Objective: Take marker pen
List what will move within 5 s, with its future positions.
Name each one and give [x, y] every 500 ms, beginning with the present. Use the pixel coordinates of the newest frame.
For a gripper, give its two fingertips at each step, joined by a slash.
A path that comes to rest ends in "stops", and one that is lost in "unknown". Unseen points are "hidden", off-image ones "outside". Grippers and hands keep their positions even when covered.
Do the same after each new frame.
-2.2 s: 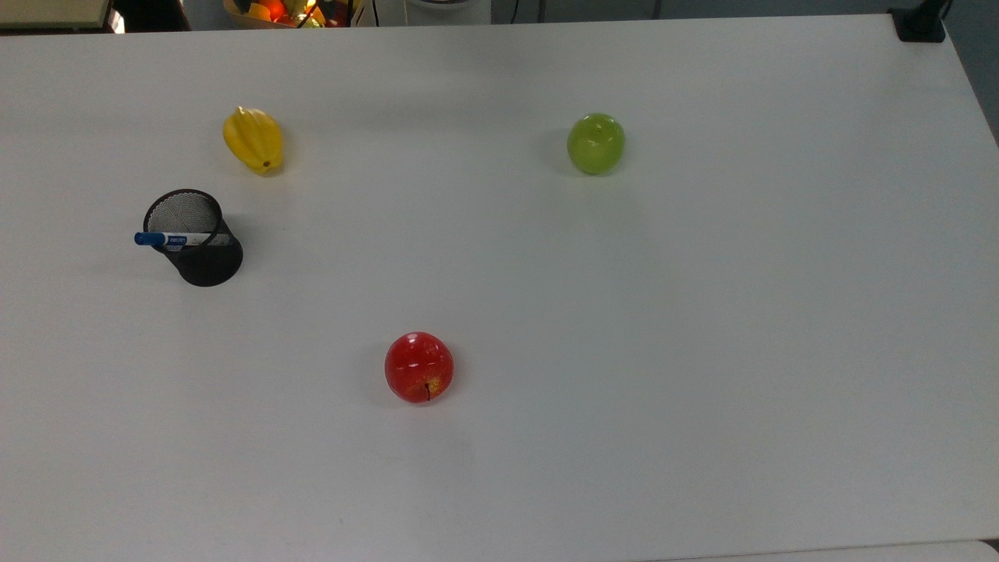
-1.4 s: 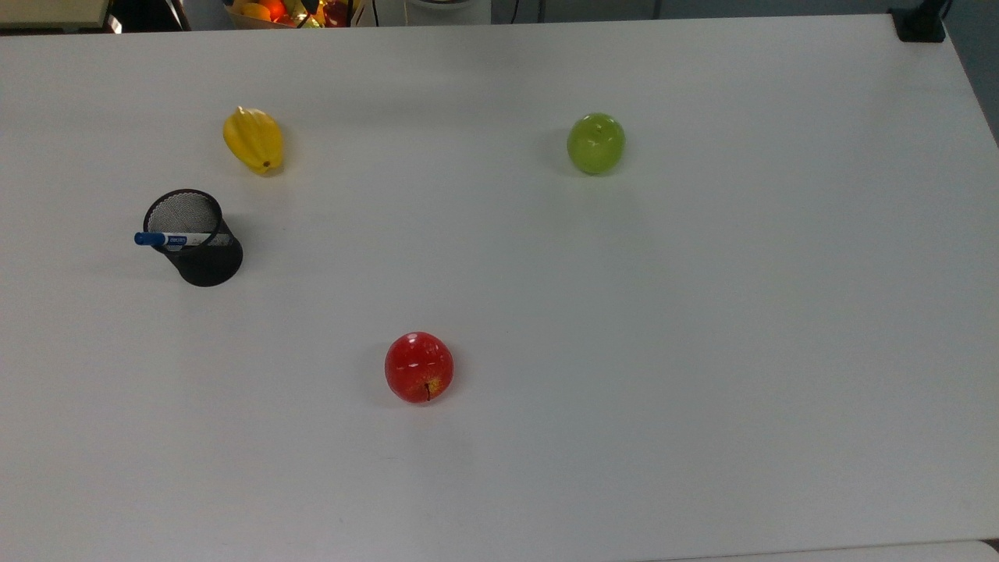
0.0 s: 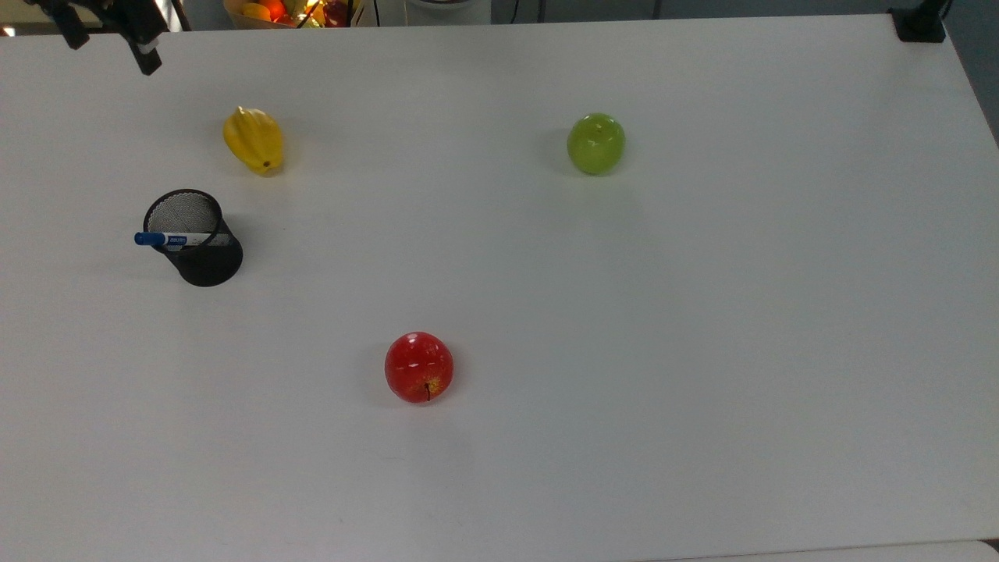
gripper: [84, 48]/[150, 71] [56, 113]/[117, 142] [78, 146]/[139, 175] [103, 180]/[160, 208] [98, 189]/[151, 217] [110, 210]/[159, 234] [121, 220]/[164, 241] [124, 223]/[162, 241] [130, 228]/[160, 243] [134, 232]/[160, 245] [140, 236]/[151, 242]

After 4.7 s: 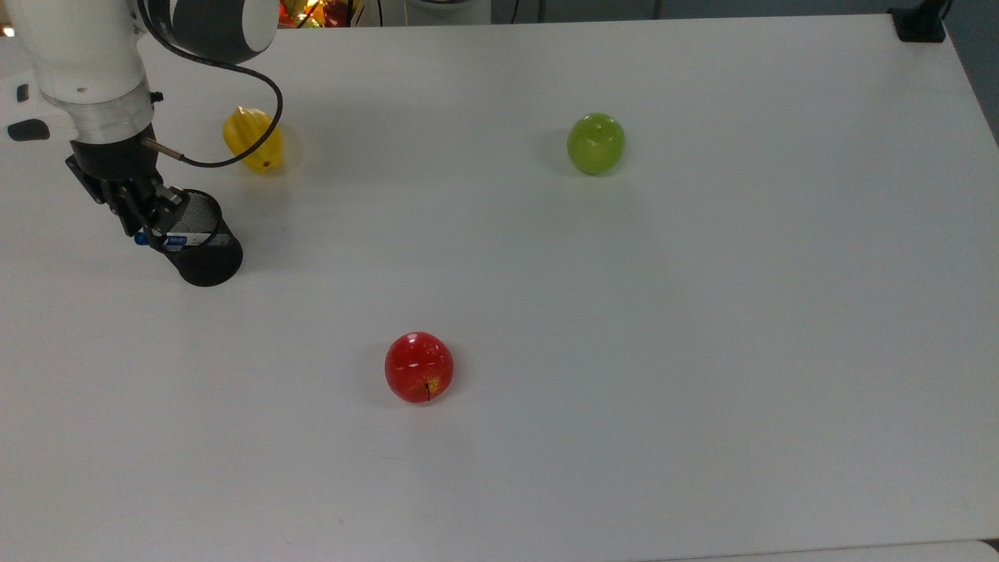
blue and white marker pen: [183, 239] [180, 239] [157, 228] [130, 211] [126, 172] [198, 125] [306, 94] [394, 99] [426, 130] [422, 161] [387, 175]
gripper: [136, 233]/[159, 244] [140, 236]/[151, 242] [124, 232]/[136, 238] [76, 198]/[87, 205] [71, 157]/[82, 163] [147, 120]/[158, 124] [260, 100]/[273, 103] [372, 123]/[385, 123] [412, 157]/[424, 157] [416, 173]/[429, 173] [396, 176]/[440, 176]

